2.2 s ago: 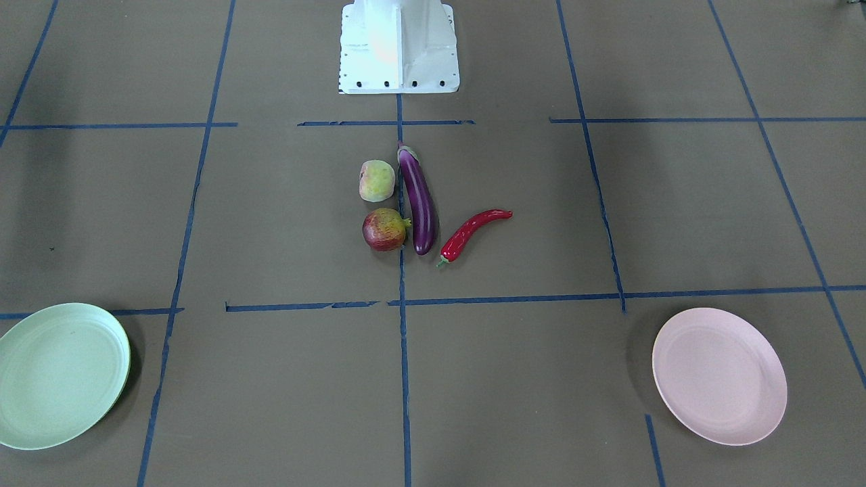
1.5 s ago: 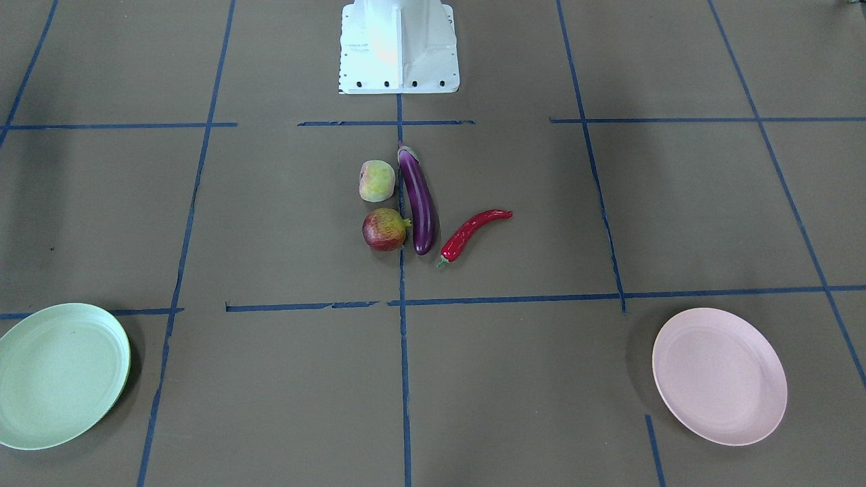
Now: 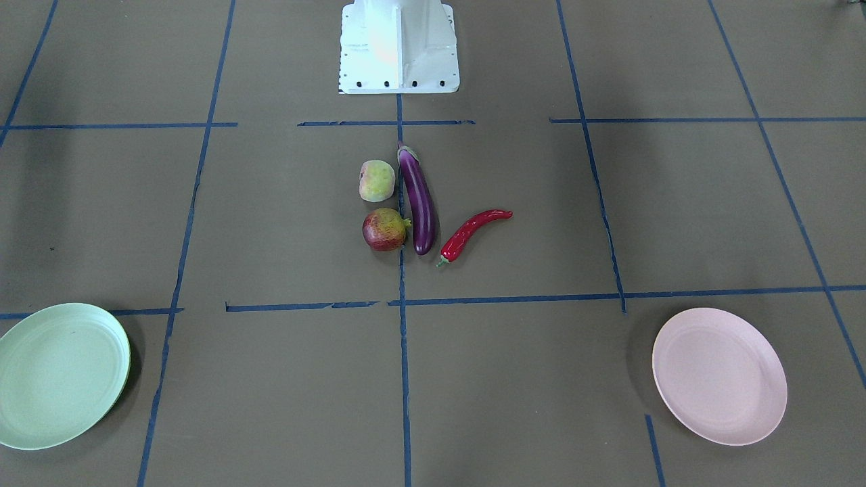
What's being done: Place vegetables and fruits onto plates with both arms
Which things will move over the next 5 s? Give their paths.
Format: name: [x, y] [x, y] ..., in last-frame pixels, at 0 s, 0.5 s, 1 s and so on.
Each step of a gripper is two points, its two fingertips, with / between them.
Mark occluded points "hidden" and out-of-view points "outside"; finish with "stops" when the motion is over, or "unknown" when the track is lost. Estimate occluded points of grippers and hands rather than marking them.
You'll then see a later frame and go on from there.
red pomegranate: [384, 230] [384, 230] [384, 230] [384, 230] [384, 230] [384, 230] [384, 230] [384, 230] [384, 230] [351, 252] [283, 293]
robot's left gripper: outside outside outside/[853, 138] outside/[851, 141] outside/[851, 141] outside/[851, 141] outside/[851, 141] outside/[851, 141] outside/[851, 139] outside/[846, 140] [853, 171]/[802, 158]
robot's right gripper: outside outside [30, 177]/outside [182, 195]/[131, 204] [307, 220]/[256, 223] [359, 222]/[310, 226] [387, 219]/[339, 224] [408, 232]/[360, 236] [407, 234]/[362, 237] [396, 244]/[354, 245] [265, 314]/[218, 312]

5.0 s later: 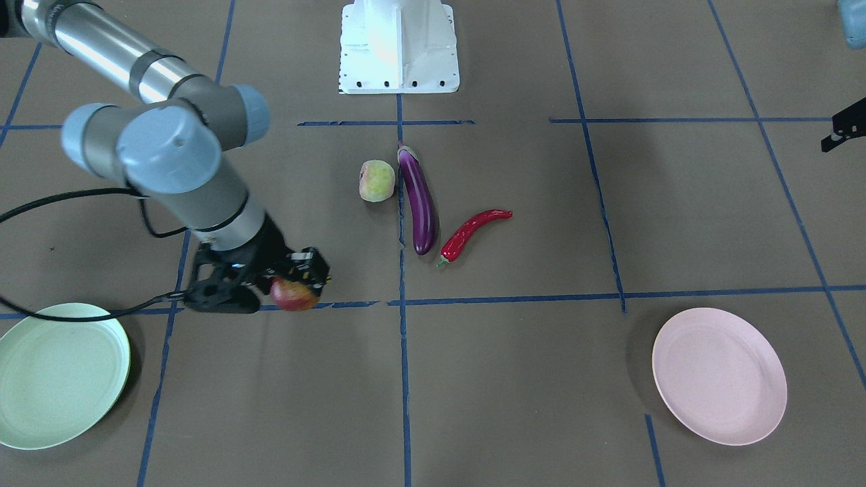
red pomegranate: [294, 289] [162, 332] [31, 374] [20, 385] [14, 394] [8, 402] [11, 375] [12, 364] stops
purple eggplant: [418, 200] [418, 200] [418, 200] [420, 200] [422, 200] [424, 201] [447, 224] [548, 276] [706, 347] [762, 379] [752, 389]
robot's left gripper: [859, 169]/[809, 155] [740, 197]/[691, 189] [556, 191]/[507, 188] [488, 203]/[442, 200] [452, 215]/[406, 211] [436, 215]/[408, 212] [450, 236]/[428, 235] [572, 297]/[547, 298] [727, 361]/[703, 362] [785, 393]/[761, 393] [800, 397]/[750, 397]
robot's right gripper: [282, 308]/[235, 306] [108, 364]/[57, 363] [47, 382]/outside [43, 384]/outside [61, 377]/[2, 376] [139, 336]/[88, 332] [266, 254]/[220, 249] [347, 203]/[304, 199] [386, 182]/[343, 174] [403, 184]/[360, 175] [405, 187]/[362, 178]

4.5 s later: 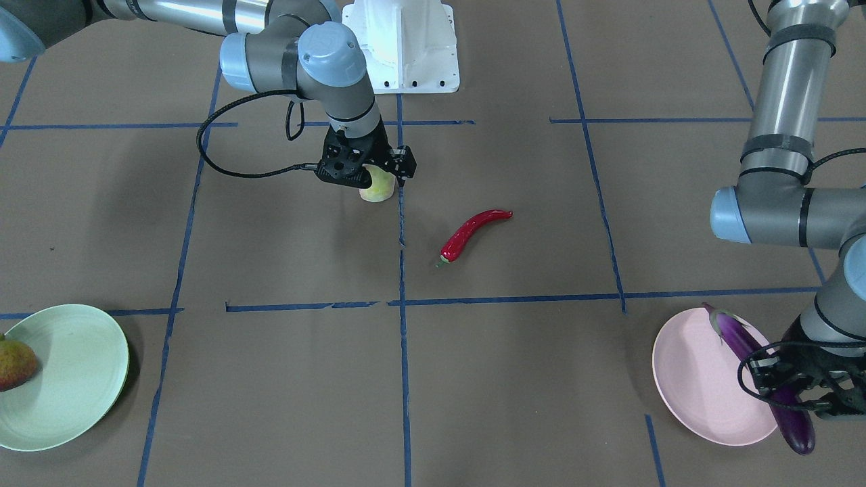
pale green peach: [376, 180] [376, 180] [369, 188] [322, 220] [210, 287] [85, 360] [40, 396] [54, 398] [71, 397] stops
purple eggplant: [763, 380] [752, 389] stops
red chili pepper: [471, 233] [471, 233] [471, 233] [471, 233] [471, 233] [471, 233] [471, 233] [473, 236] [476, 240] [543, 279] [624, 325]
robot's left gripper: [785, 393]/[762, 394] [802, 397]/[749, 397] [766, 386]/[709, 387] [621, 325]/[572, 324] [525, 269]/[478, 262] [493, 258]/[449, 238] [476, 252]/[437, 225] [468, 251]/[435, 228] [464, 253]/[452, 246] [530, 295]/[514, 291] [661, 364]/[645, 366]
robot's right gripper: [404, 184]/[360, 176] [406, 187]/[363, 178] [400, 190]/[369, 183] [350, 222]/[316, 214] [208, 308]/[169, 299] [100, 373]/[59, 361] [59, 391]/[10, 377] [58, 389]/outside [76, 314]/[18, 302] [95, 207]/[43, 200] [94, 172]/[45, 167]

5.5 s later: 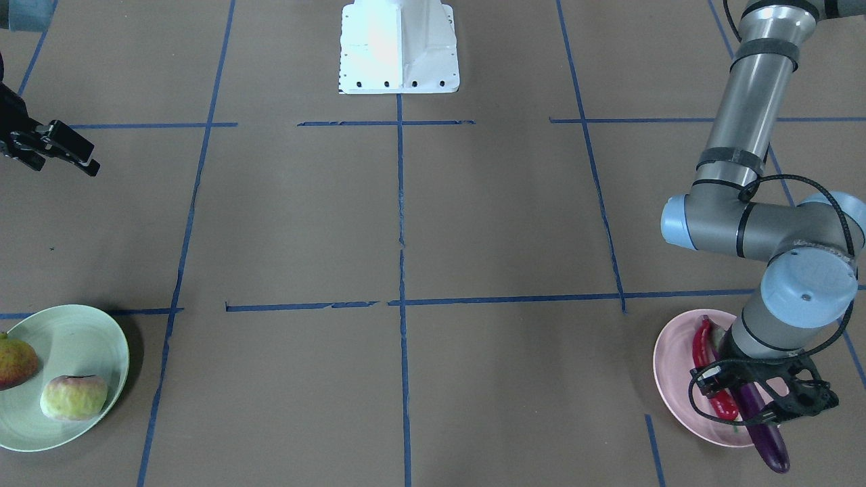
robot's left gripper: [727, 388]/[706, 394] [736, 375]/[687, 387] [751, 290]/[707, 293] [843, 232]/[795, 224] outside outside outside outside outside stops
robot's right gripper: [96, 171]/[46, 165] [96, 172]/[46, 167] [30, 168]/outside outside outside stops

